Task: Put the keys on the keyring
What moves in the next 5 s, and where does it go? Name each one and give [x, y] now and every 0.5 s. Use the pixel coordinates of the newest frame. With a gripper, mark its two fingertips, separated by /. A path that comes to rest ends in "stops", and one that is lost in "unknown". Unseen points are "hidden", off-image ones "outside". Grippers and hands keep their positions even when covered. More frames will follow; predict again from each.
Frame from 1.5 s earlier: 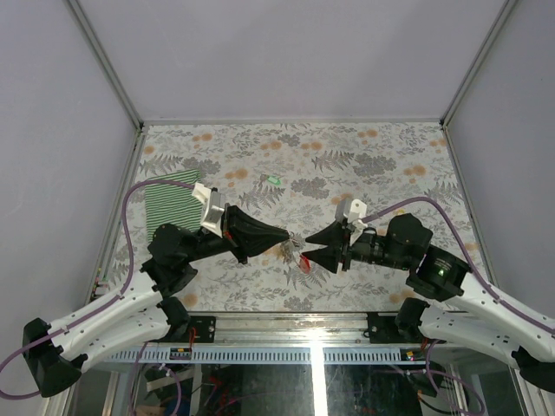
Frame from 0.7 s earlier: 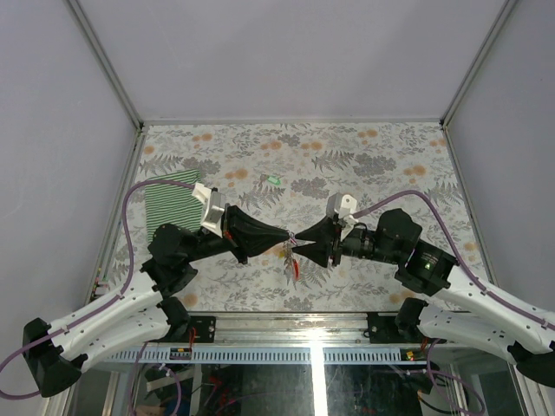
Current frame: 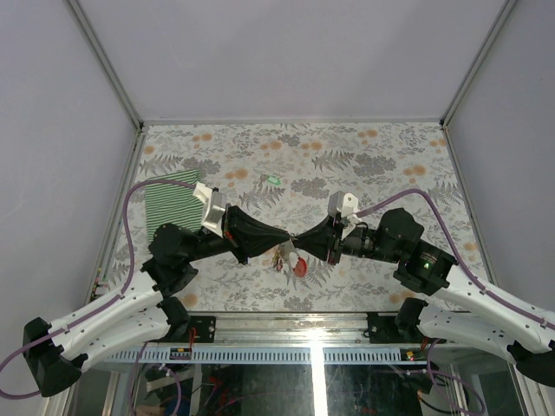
metal key holder with red grip and tagged keys: [290, 259] [292, 259] [295, 259] [284, 255] [296, 258] [300, 263] [302, 266] stops
robot's left gripper: [290, 234]/[290, 235] [290, 234]/[290, 235] [289, 230]/[289, 230] [285, 233]/[286, 233] [306, 239]/[306, 239] [333, 255]/[334, 256] [330, 250]/[335, 257] [293, 261]/[300, 267] [302, 254]/[309, 258] [315, 247]/[323, 250] [327, 251]/[336, 253]
robot's right gripper: [291, 241]/[291, 240] [300, 236]/[300, 236] [313, 229]/[321, 217] [329, 225]/[353, 206] [336, 226]/[364, 207] [349, 226]/[379, 211] [354, 228]/[385, 220] [337, 244]/[358, 240] [331, 258]/[341, 258] [336, 262]/[342, 262] [343, 255]/[350, 256]

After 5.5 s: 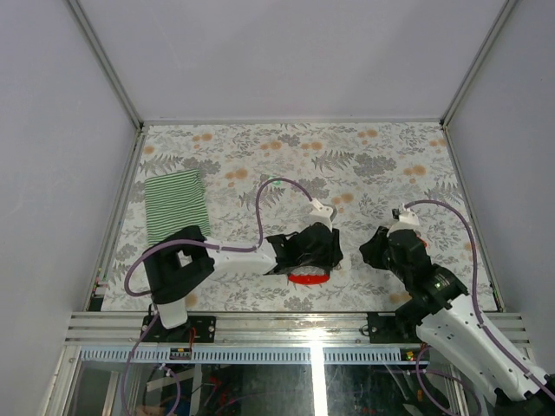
robot's left gripper: [331, 252]/[340, 254] [325, 257]/[335, 258] [326, 256]/[337, 258] [327, 253]/[338, 255] [328, 253]/[338, 254] [330, 253]/[337, 254] [330, 251]/[334, 252] [331, 248]/[333, 249] [329, 243]/[335, 247] [321, 245]/[325, 252] [323, 249]/[325, 257]

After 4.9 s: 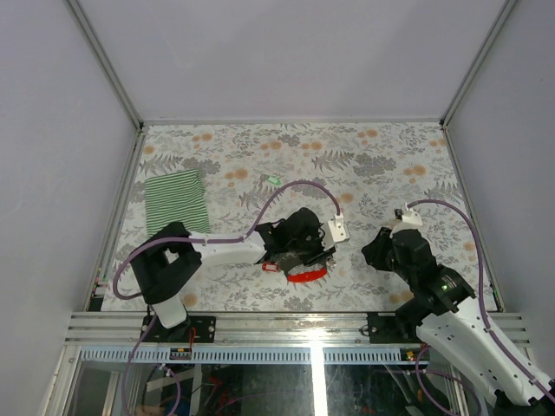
robot's left gripper: [323, 248]/[325, 257] [327, 246]/[330, 256] [327, 251]/[329, 258] [328, 253]/[328, 254] [326, 248]/[327, 250] [325, 244]/[326, 247] [324, 241]/[326, 247] [324, 241]/[327, 248] [324, 242]/[327, 249] [326, 246]/[326, 246] [327, 244]/[327, 244]

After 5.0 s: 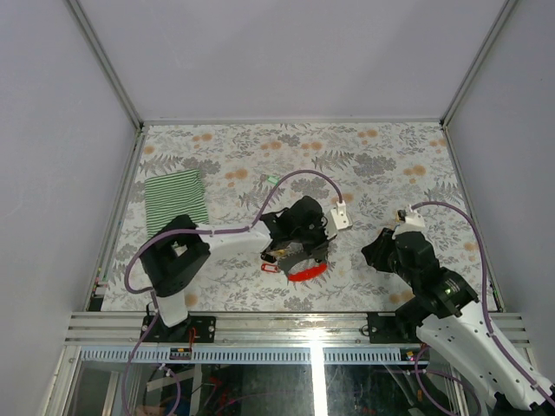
metal key holder with red grip and tagged keys: [301, 263] [307, 257] [326, 253] [311, 263] [312, 272] [310, 274] [308, 279] [306, 282] [313, 291] [320, 262] [325, 251]
robot's left gripper: [327, 244]/[327, 244] [326, 235]/[326, 235] [321, 229]/[321, 230] [317, 239]/[317, 239] [316, 249]/[316, 250] [317, 255]/[316, 256] [317, 261]/[317, 262] [317, 262]/[317, 263] [317, 262]/[317, 263] [315, 251]/[311, 264] [310, 213]/[316, 241]
robot's right gripper: [363, 249]/[369, 250] [361, 239]/[369, 239] [350, 235]/[361, 227] [337, 243]/[346, 230] [334, 241]/[340, 231] [327, 256]/[331, 241] [324, 270]/[323, 249] [320, 268]/[319, 259] [321, 262]/[321, 262] [332, 235]/[332, 235] [337, 231]/[337, 231]

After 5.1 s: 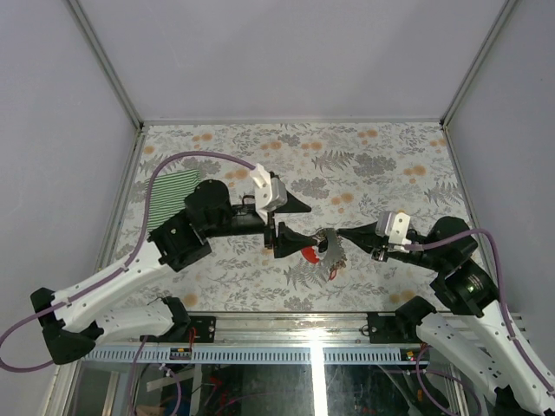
metal key holder with red grip and tagged keys: [325, 250] [324, 249] [324, 249] [323, 248] [311, 235] [306, 214] [309, 198] [308, 195] [308, 194] [307, 201] [309, 215]
robot's left gripper: [313, 211]/[319, 240] [327, 219]/[330, 233] [333, 224]/[334, 229] [333, 227]/[333, 230] [320, 215]/[321, 218] [310, 207]/[311, 209] [319, 202]/[320, 205] [320, 202]/[321, 204] [320, 201]/[321, 203] [321, 201]/[322, 204] [317, 196]/[329, 215]
robot's right gripper: [337, 230]/[337, 230] [336, 229]/[336, 229] [336, 229]/[336, 229] [336, 232]/[337, 228] [352, 212]/[360, 205] [344, 200]/[348, 199] [325, 195]/[329, 196] [324, 197]/[328, 199] [322, 199]/[326, 201] [324, 200]/[324, 200] [327, 198]/[327, 198]

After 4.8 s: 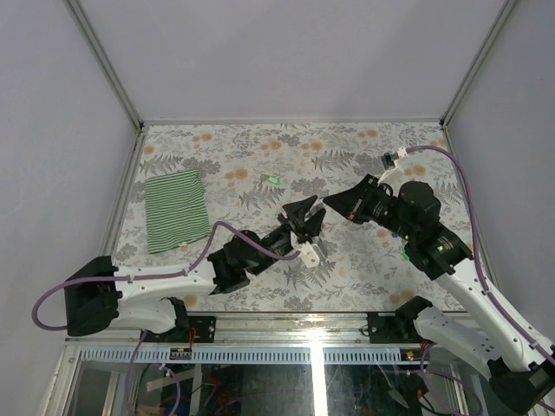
metal key holder with red grip and tagged keys: [310, 214] [307, 217] [313, 237] [319, 254] [324, 258] [328, 261] [328, 266] [323, 270] [321, 258] [306, 265] [305, 266]
robot's left gripper: [318, 197]/[325, 209] [314, 203]/[326, 224] [311, 221]/[318, 237] [314, 235]/[317, 246] [316, 237]/[318, 245] [320, 237]/[321, 246] [322, 238]/[323, 247] [325, 241]/[325, 242] [319, 226]/[320, 226] [307, 246]/[307, 246] [302, 246]/[302, 247]
robot's right gripper: [325, 199]/[325, 199] [324, 207]/[324, 207] [324, 230]/[324, 230] [327, 236]/[327, 236] [328, 235]/[328, 235] [328, 237]/[328, 237] [327, 236]/[327, 236] [325, 238]/[325, 238] [332, 244]/[333, 228] [333, 247]/[337, 225] [330, 249]/[332, 232]

